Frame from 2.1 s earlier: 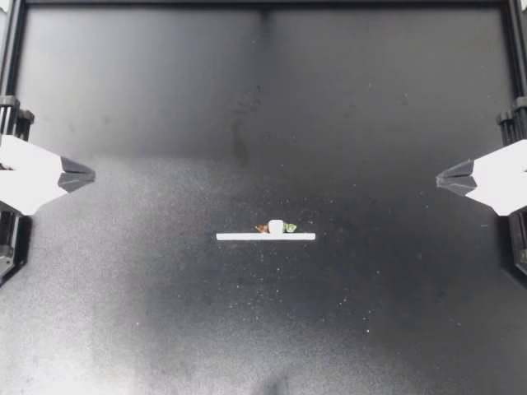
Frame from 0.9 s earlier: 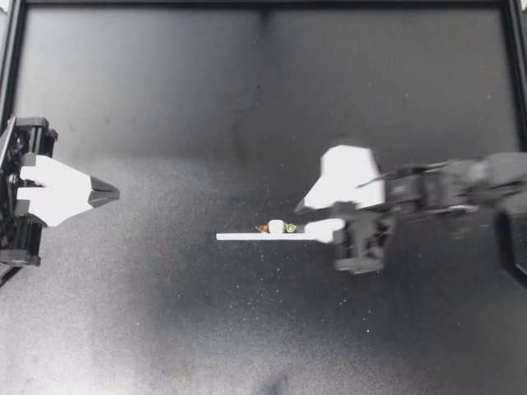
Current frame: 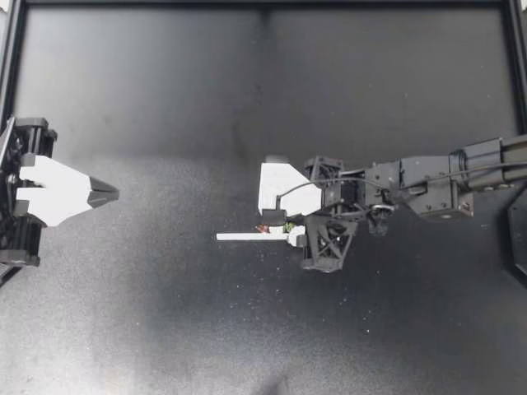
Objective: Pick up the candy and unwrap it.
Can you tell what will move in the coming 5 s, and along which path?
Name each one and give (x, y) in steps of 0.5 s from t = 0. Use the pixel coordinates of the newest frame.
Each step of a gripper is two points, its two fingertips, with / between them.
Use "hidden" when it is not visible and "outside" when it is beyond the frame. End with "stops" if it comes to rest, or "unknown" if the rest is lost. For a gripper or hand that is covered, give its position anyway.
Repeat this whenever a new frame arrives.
white candy: (276, 227) (276, 227) (278, 227) (265, 215) (252, 203) (246, 207) (242, 210) (244, 205) (246, 201) (250, 201) (253, 201)
orange and green candy wrapper: (276, 227) (276, 227) (278, 227) (265, 215) (251, 203) (246, 207) (242, 210) (244, 205) (246, 201) (250, 201) (253, 201)
robot's left gripper: (105, 192)/(105, 195) (106, 193)/(105, 197) (109, 196)/(108, 199) (145, 185)/(141, 227) (200, 188)/(197, 230) (213, 189)/(211, 230) (219, 205)/(219, 214) (207, 206)/(207, 206) (208, 202)/(208, 202) (223, 201)/(223, 201) (217, 202)/(217, 202)
robot's right gripper: (293, 241)/(295, 207) (293, 238)/(295, 211) (299, 226)/(300, 225) (291, 210)/(291, 209) (275, 203)/(275, 202) (265, 208)/(265, 207) (264, 210)/(264, 209) (272, 207)/(272, 207) (278, 201)/(278, 200) (274, 205)/(274, 205) (288, 208)/(288, 207)

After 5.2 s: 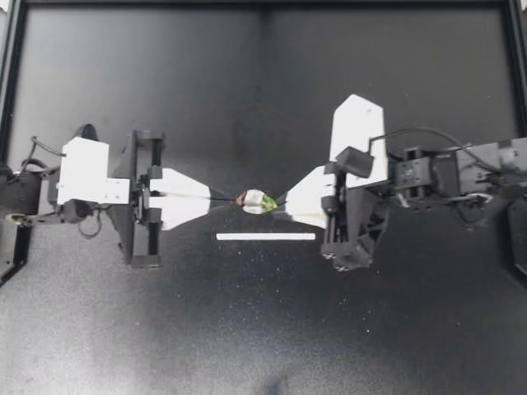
white candy: (254, 202) (250, 205) (246, 209) (243, 212) (242, 214) (238, 215) (238, 213) (241, 214) (244, 221) (217, 291) (206, 304)
orange and green candy wrapper: (254, 202) (250, 206) (246, 210) (243, 213) (242, 213) (241, 213) (241, 212) (242, 213) (245, 217) (249, 190) (252, 191)
robot's left gripper: (219, 201)/(219, 201) (223, 201)/(223, 201) (212, 203)/(212, 203) (211, 207)/(211, 207) (211, 207)/(211, 207) (211, 207)/(211, 207) (210, 198)/(209, 219) (227, 183)/(226, 231) (233, 163)/(237, 207) (225, 171)/(228, 215) (219, 179)/(220, 197)
robot's right gripper: (281, 208)/(281, 207) (274, 209)/(275, 205) (274, 228)/(277, 175) (256, 225)/(260, 172) (249, 226)/(253, 179) (254, 205)/(254, 203) (255, 203)/(255, 203) (257, 206)/(257, 206) (258, 223)/(258, 223) (267, 193)/(267, 193) (270, 194)/(270, 194)

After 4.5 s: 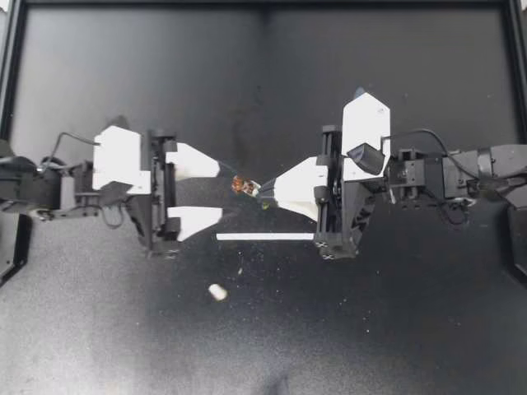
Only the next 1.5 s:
white candy: (217, 291) (206, 304) stops
orange and green candy wrapper: (249, 190) (252, 191) (260, 189) (274, 189)
robot's left gripper: (225, 171)/(228, 215) (219, 179)/(220, 197) (218, 184)/(219, 191) (214, 185)/(214, 192)
robot's right gripper: (267, 193)/(267, 193) (270, 194)/(270, 194) (270, 216)/(274, 177) (288, 216)/(292, 178)

